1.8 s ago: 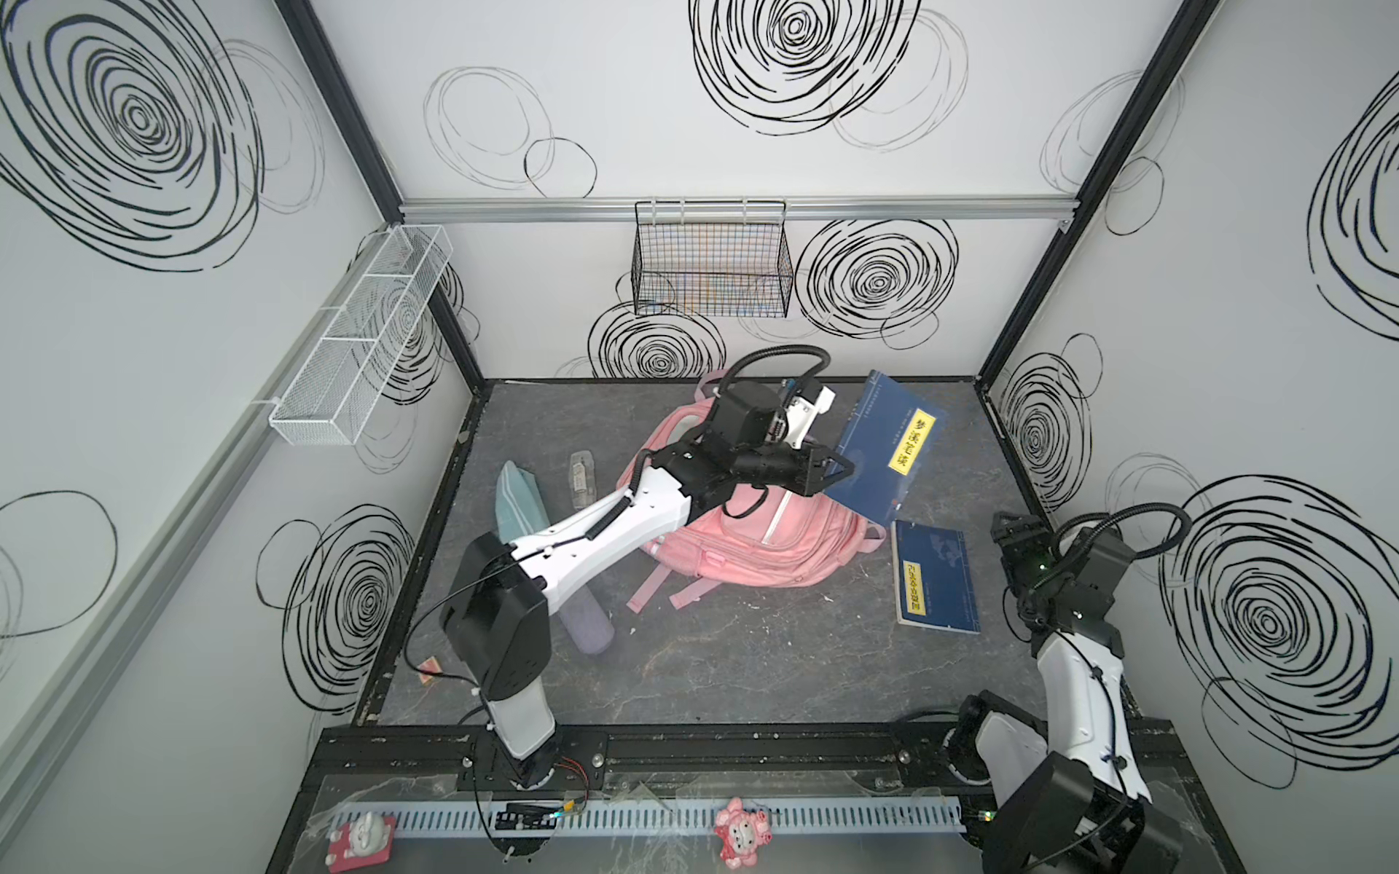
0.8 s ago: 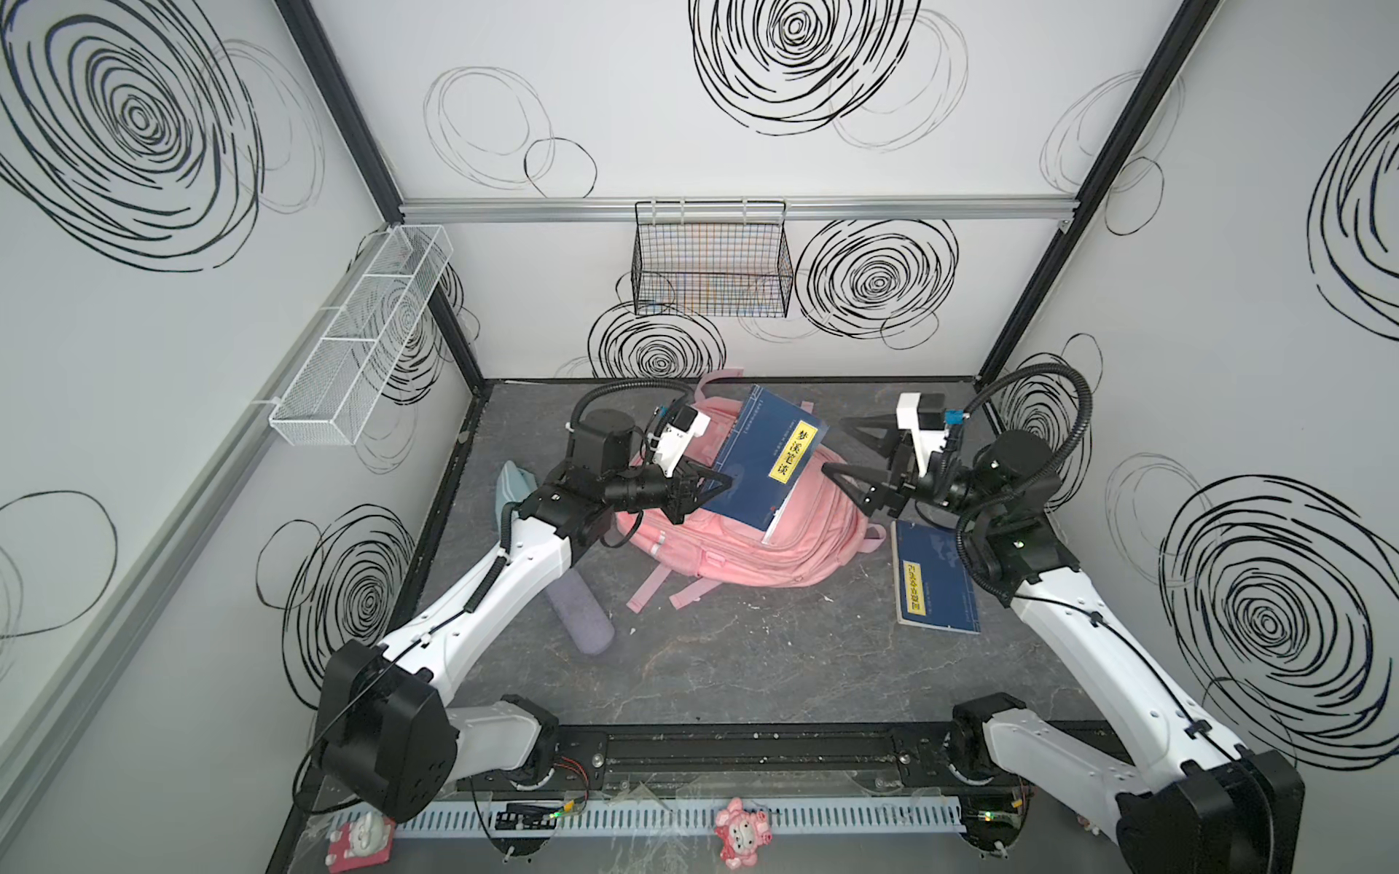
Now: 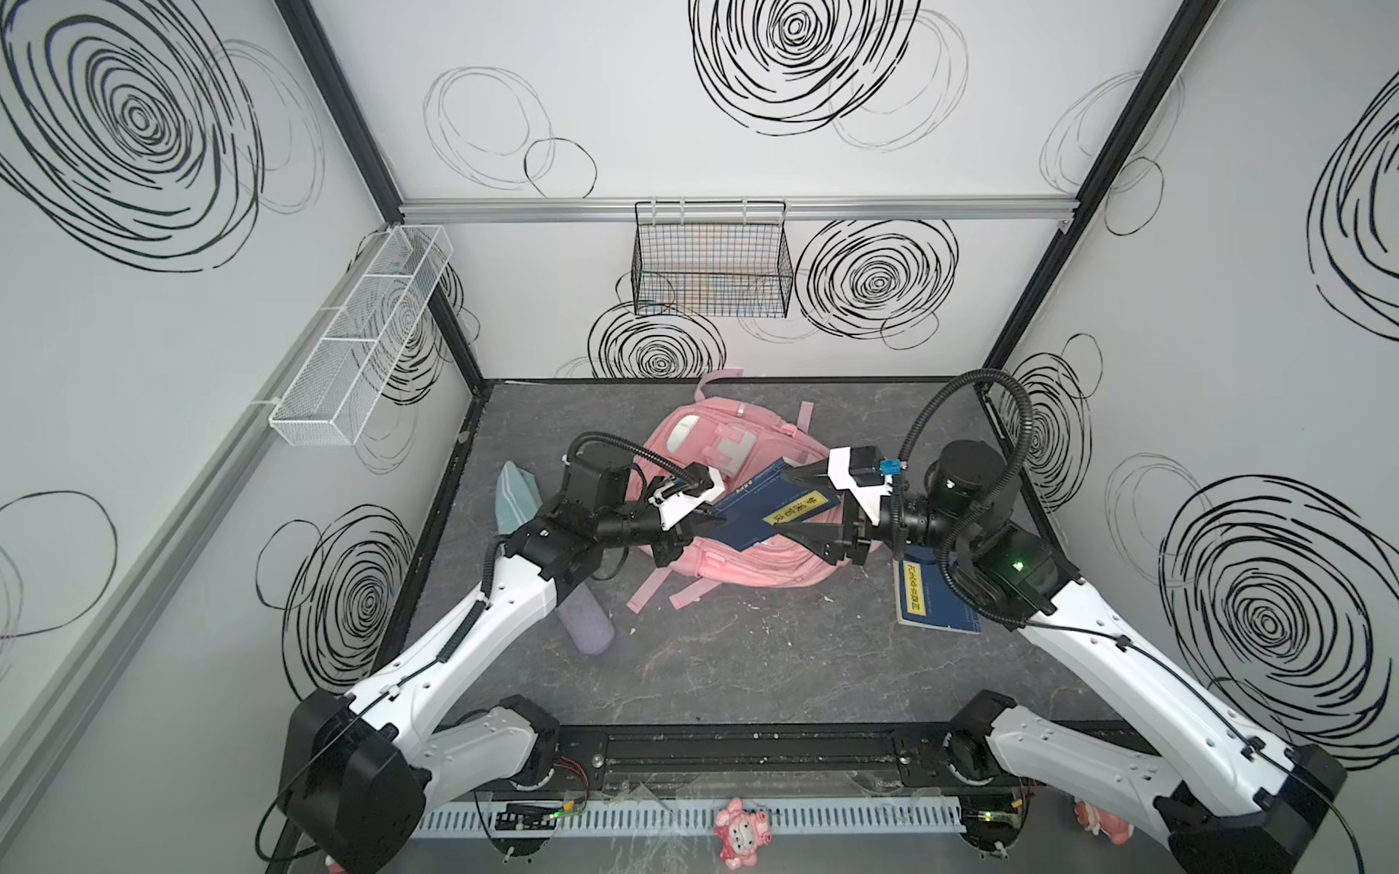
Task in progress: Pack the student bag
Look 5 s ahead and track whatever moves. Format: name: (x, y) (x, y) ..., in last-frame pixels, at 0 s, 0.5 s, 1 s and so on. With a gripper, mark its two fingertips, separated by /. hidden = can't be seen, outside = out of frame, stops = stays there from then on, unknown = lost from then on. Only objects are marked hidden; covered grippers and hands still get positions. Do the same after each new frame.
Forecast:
blue book with yellow label: (765, 505) (767, 518) (767, 530) (769, 540) (772, 540) (772, 529) (788, 509) (900, 445) (953, 465) stops
robot's left gripper: (723, 514)/(724, 519) (721, 520)/(722, 524) (728, 533)/(729, 538) (729, 542)/(729, 547) (729, 543)/(730, 548) (729, 542)/(730, 547) (714, 485)/(729, 525) (710, 460)/(742, 513) (774, 493)/(809, 538) (800, 515)/(832, 547) (790, 502)/(824, 533)
robot's right gripper: (776, 529)/(781, 480) (778, 513)/(795, 463) (772, 538)/(782, 486) (769, 542)/(770, 517) (771, 533)/(771, 527) (780, 532)/(780, 527) (787, 501)/(789, 497) (922, 434)/(926, 433) (970, 466)/(974, 466) stops

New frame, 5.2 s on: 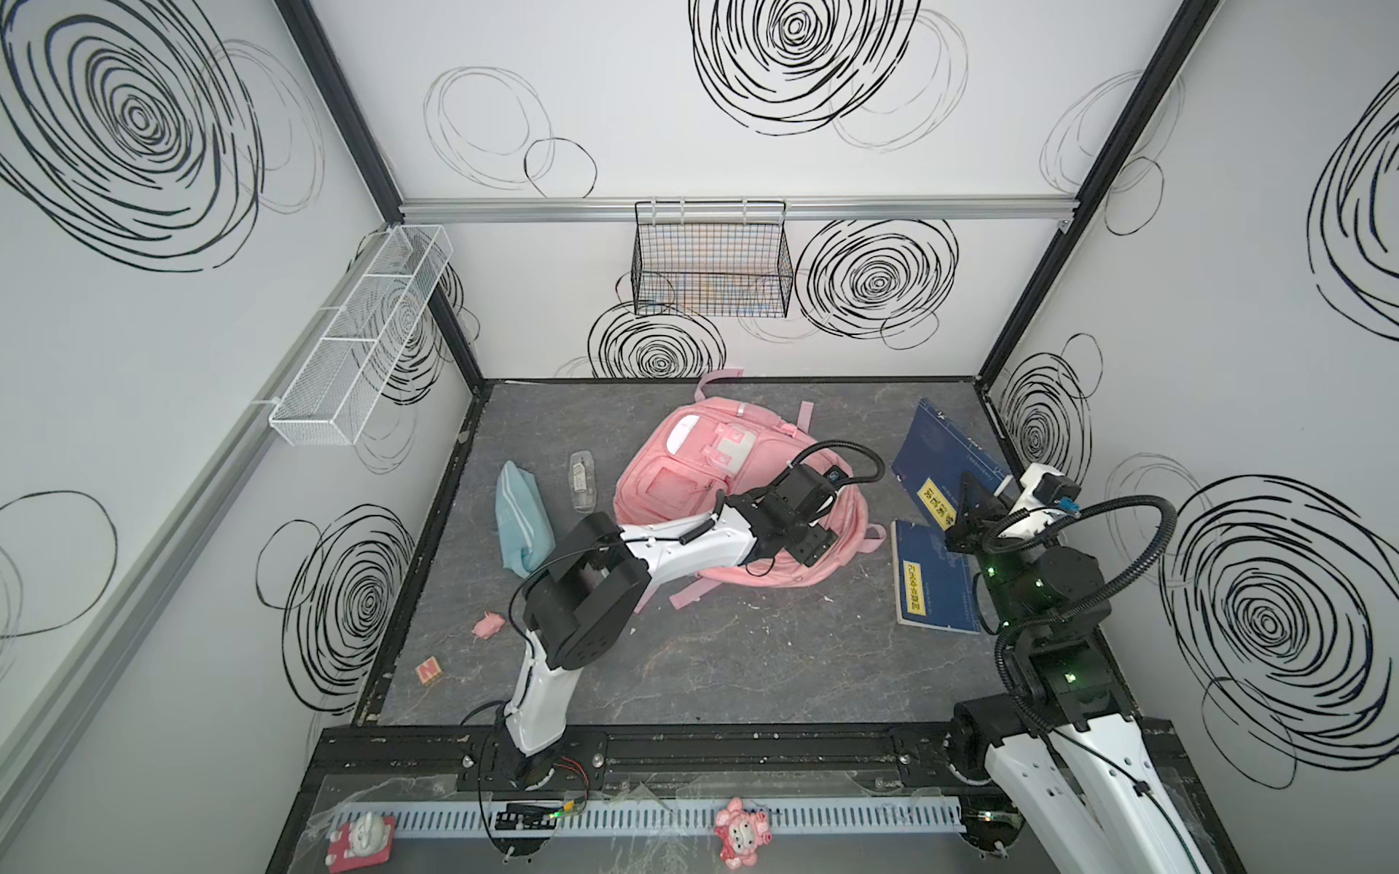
blue book with yellow label: (949, 468) (951, 468) (949, 468) (937, 468) (922, 468) (907, 468) (894, 470) (865, 485) (836, 500) (804, 498) (783, 498)
robot's left gripper: (795, 508)/(826, 537) (797, 515)/(807, 526) (793, 508)/(795, 510) (780, 461)/(783, 463) (773, 457)/(776, 459) (759, 447)/(762, 448) (754, 448)/(756, 449) stops
robot's right gripper: (962, 473)/(966, 474) (963, 473)/(967, 473) (961, 472)/(965, 473) (949, 468)/(953, 468) (938, 469)/(942, 470) (927, 465)/(931, 465) (913, 467)/(915, 467) (889, 477)/(891, 478) (853, 494)/(854, 495) (815, 488)/(816, 490) (772, 474)/(773, 476)

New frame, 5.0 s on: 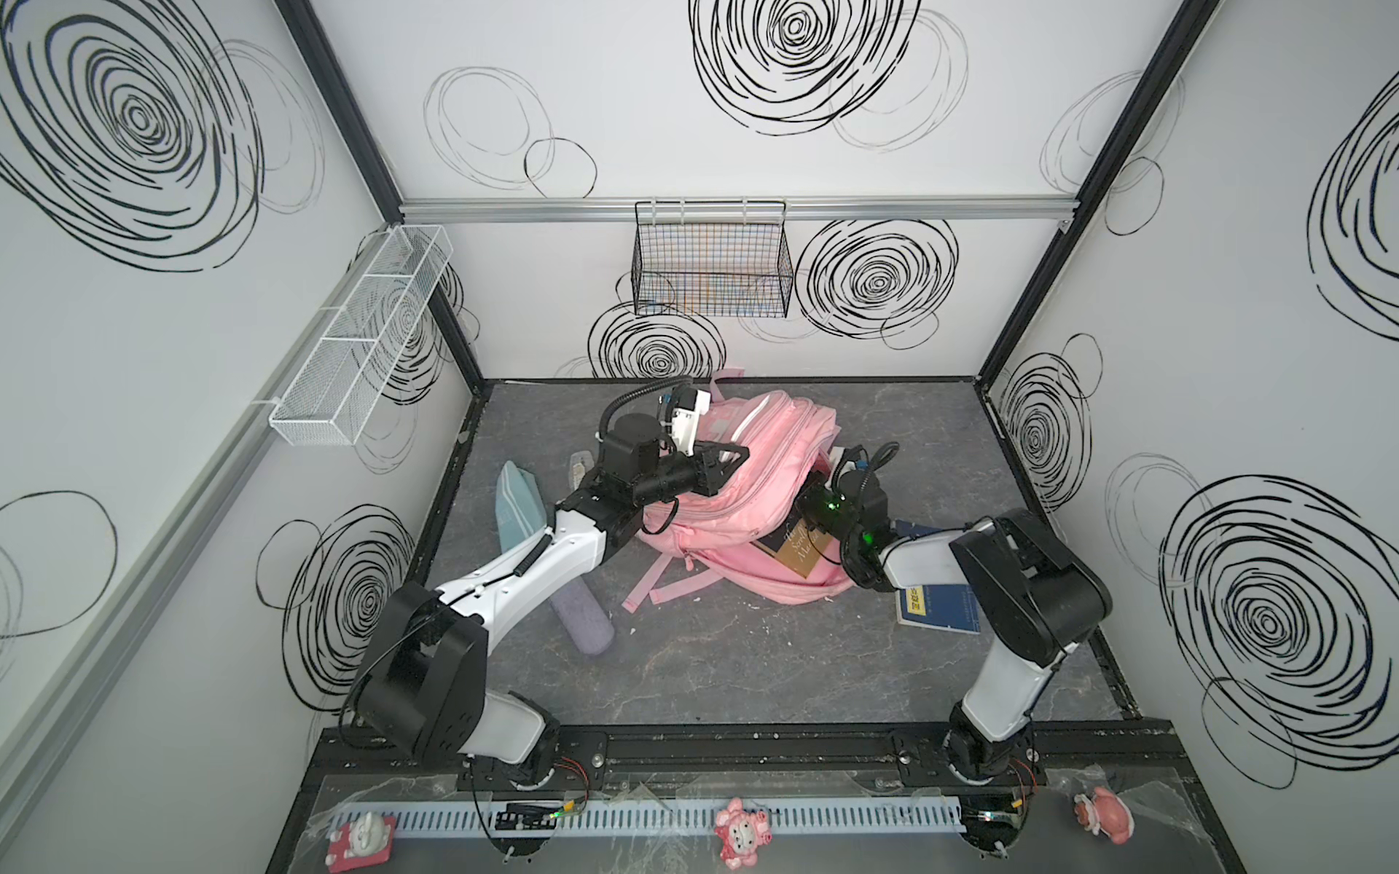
robot's left gripper: (746, 452)/(748, 452) (746, 452)/(748, 452) (745, 451)/(747, 451) (744, 451)/(746, 451) (750, 458)/(755, 459) (768, 462)/(787, 469) (812, 515)/(833, 524) (852, 556)/(875, 567) (863, 566)/(886, 575) (877, 571)/(900, 581) (899, 564)/(922, 574)
robot's right gripper: (772, 474)/(773, 476) (749, 482)/(754, 493) (763, 480)/(773, 496) (796, 482)/(809, 497) (890, 484)/(906, 506) (972, 517)/(996, 558) (950, 538)/(982, 580) (932, 548)/(961, 585) (915, 552)/(943, 587) (933, 539)/(967, 579) (941, 547)/(972, 589)

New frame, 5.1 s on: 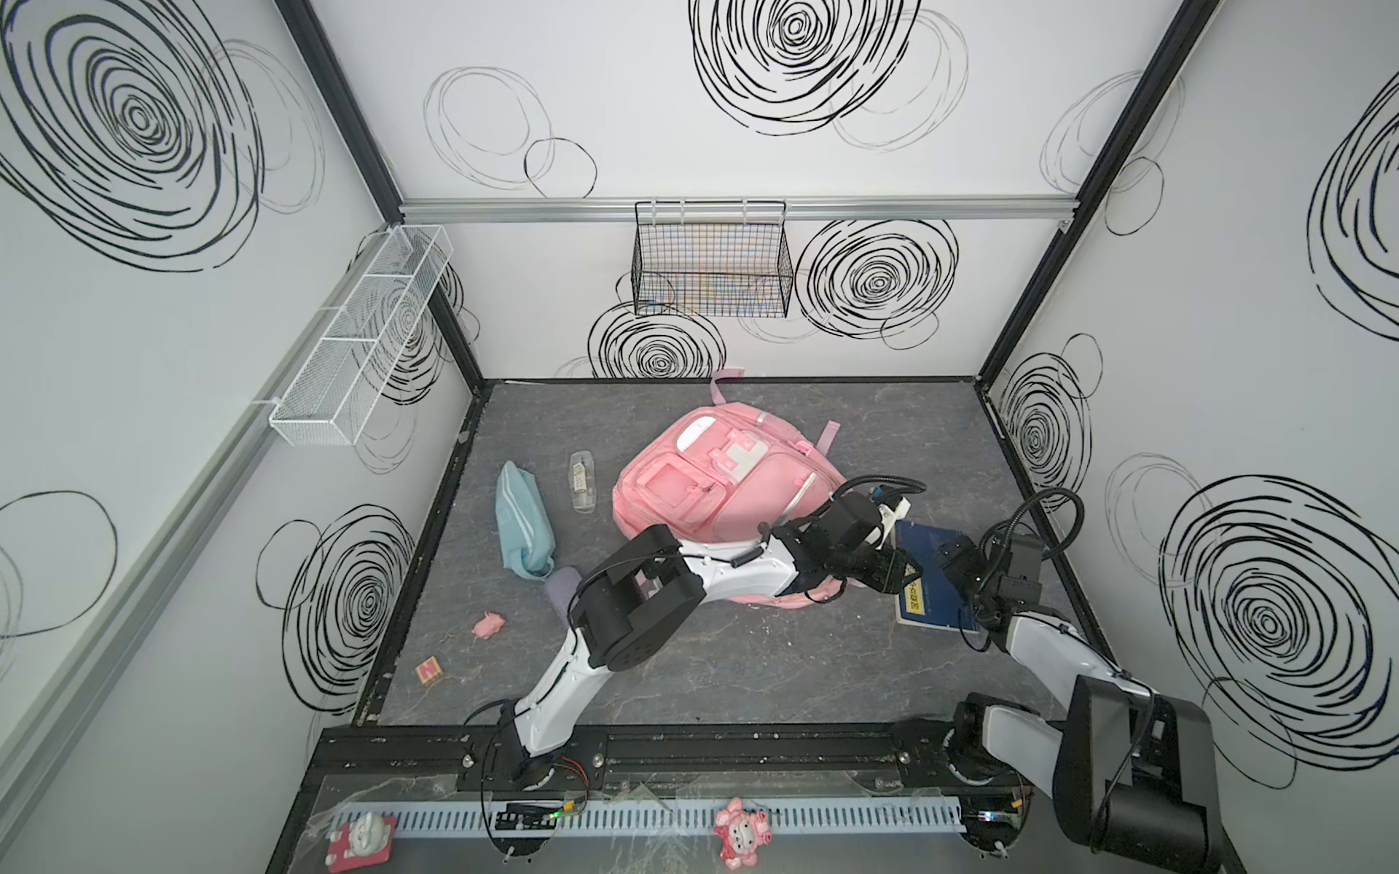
blue book with yellow label: (936, 577) (919, 572) (902, 567) (893, 566) (906, 572) (907, 572) (903, 571) (887, 565) stops
pink backpack: (737, 500) (733, 498) (728, 495) (726, 494) (726, 493) (724, 492) (724, 492) (719, 489) stops
robot's left gripper: (901, 564)/(924, 574) (900, 582)/(922, 592) (901, 582)/(921, 591) (900, 580)/(917, 587) (902, 582)/(919, 588) (886, 578)/(906, 587) (878, 576)/(899, 586) (877, 580)/(895, 588) (864, 574)/(885, 583) (837, 575)/(863, 587) (838, 580)/(863, 591)
robot's right gripper: (939, 546)/(970, 586) (925, 550)/(952, 584) (922, 568)/(933, 583) (907, 553)/(913, 564) (907, 563)/(916, 579) (913, 556)/(925, 576) (931, 564)/(948, 588) (907, 552)/(915, 570) (902, 554)/(907, 572) stops

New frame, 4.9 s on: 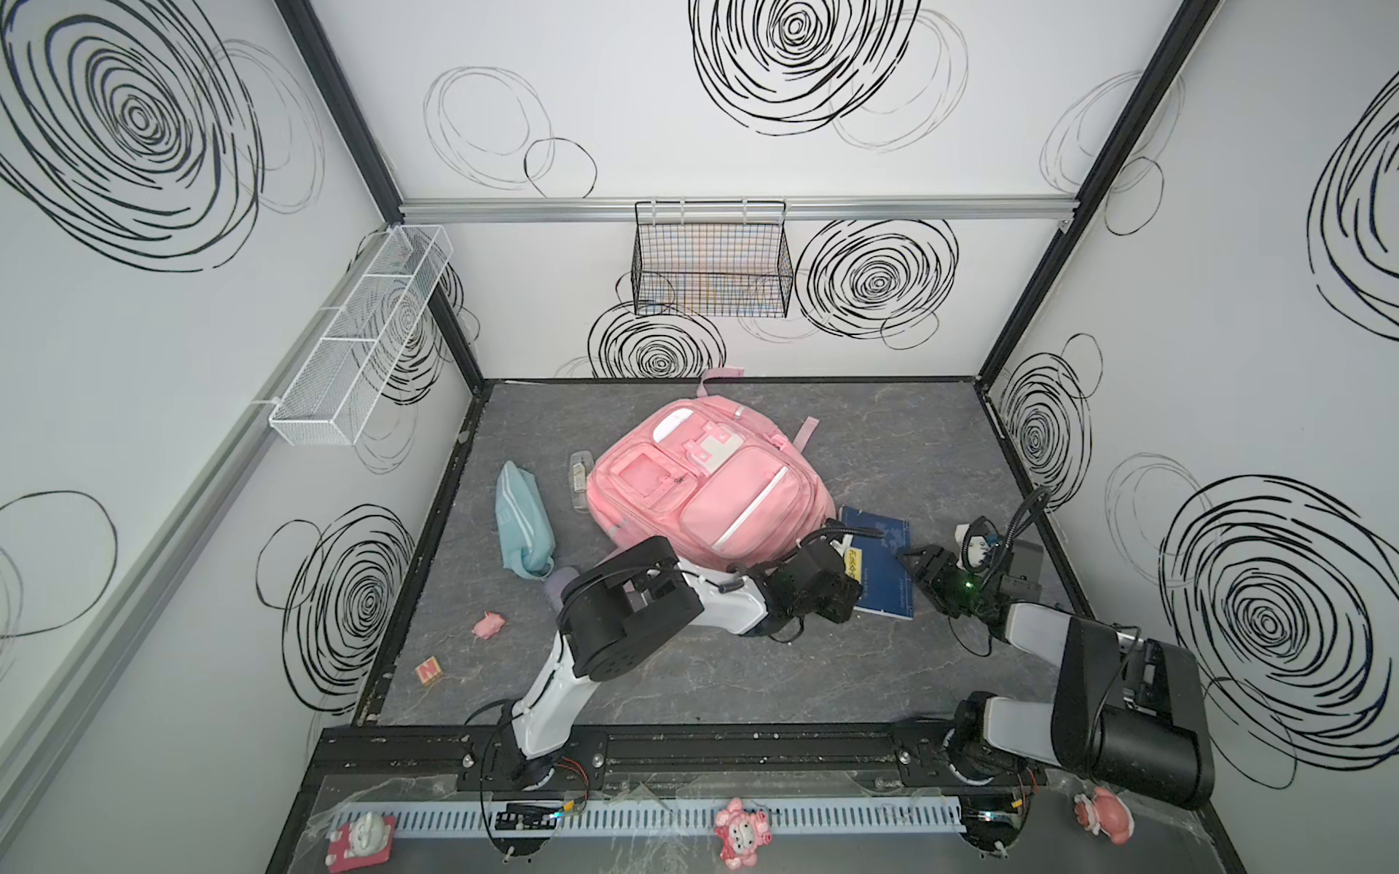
blue book with yellow label: (877, 562) (878, 556) (877, 555) (878, 553) (892, 556) (898, 551) (906, 505) (849, 449) (774, 469) (767, 463) (766, 426)
robot's left gripper: (838, 581)/(863, 592) (837, 572)/(861, 581) (839, 571)/(863, 579) (836, 565)/(859, 572) (845, 570)/(867, 576) (844, 573)/(866, 579) (850, 485)/(877, 498) (748, 444)/(769, 470) (758, 462)/(759, 493) (742, 448)/(742, 451) (754, 420)/(753, 424)
robot's right gripper: (894, 555)/(908, 573) (899, 552)/(908, 565) (898, 555)/(906, 569) (890, 544)/(894, 554) (863, 581)/(867, 592) (869, 579)/(871, 583) (887, 523)/(890, 525) (815, 515)/(815, 510) (766, 541)/(766, 534) (774, 526)/(785, 474) (810, 474)/(814, 429)

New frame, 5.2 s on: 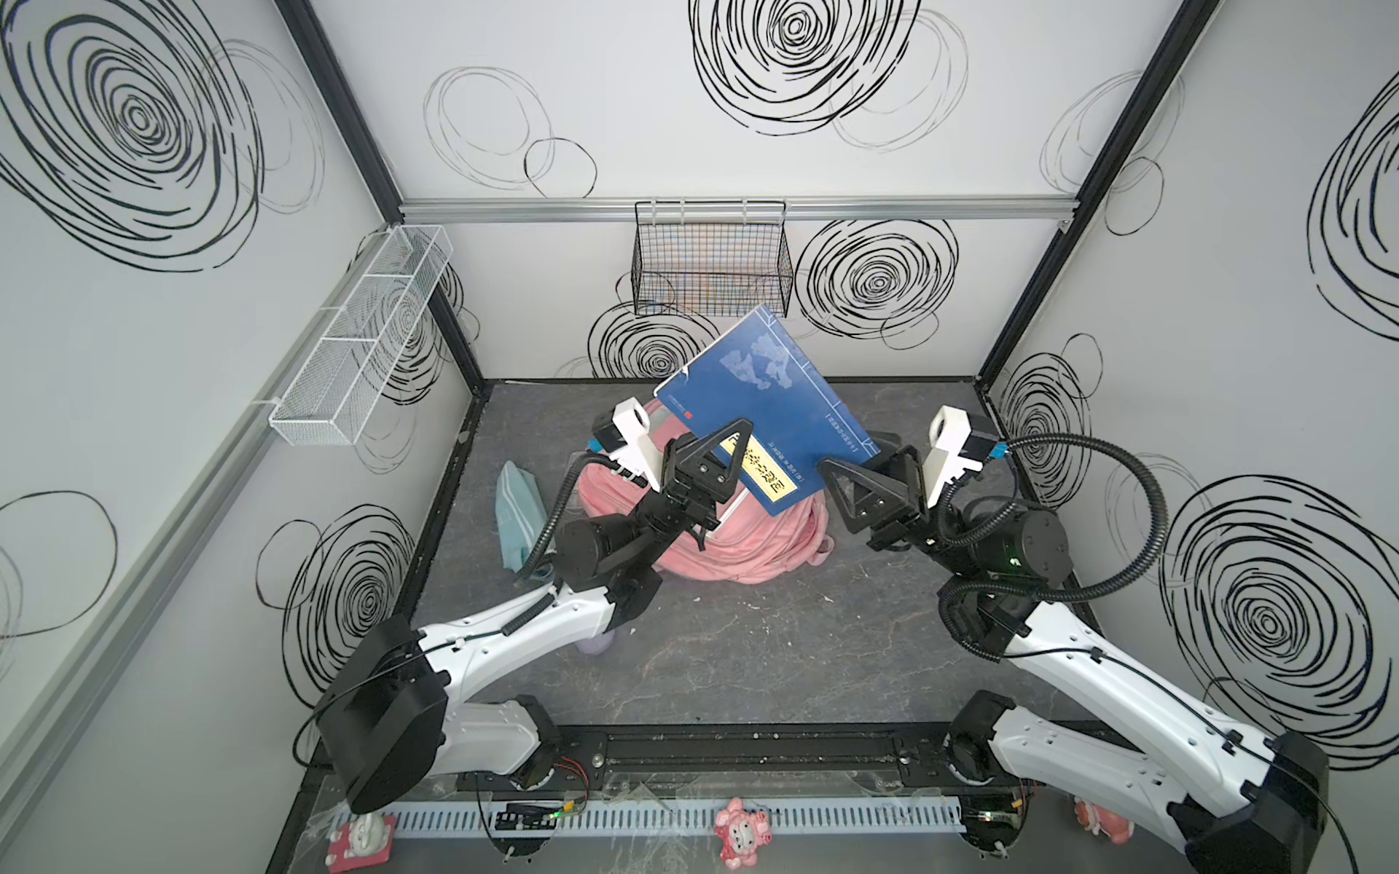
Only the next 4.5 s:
blue book with yellow label: (765, 411) (810, 428) (854, 443) (895, 449) (937, 456) (954, 461) (955, 465) (961, 468) (967, 472) (901, 465)
pink backpack: (706, 485) (706, 485) (706, 485) (706, 485) (706, 485) (705, 484) (702, 483) (703, 483) (704, 483) (737, 496)
robot's left gripper: (746, 419)/(747, 423) (777, 453)/(779, 457) (730, 417)/(756, 436) (764, 489)/(797, 509) (763, 507)/(790, 532) (751, 505)/(774, 525) (744, 491)/(768, 510) (748, 509)/(761, 521) (756, 505)/(758, 506) (753, 465)/(755, 466)
robot's right gripper: (823, 467)/(823, 435) (840, 464)/(837, 452) (914, 440)/(915, 437) (968, 455)/(972, 455) (966, 465)/(970, 465) (963, 468)/(966, 468) (968, 473)/(971, 473) (971, 477)/(974, 476) (982, 480)/(985, 480) (903, 463)/(906, 463)

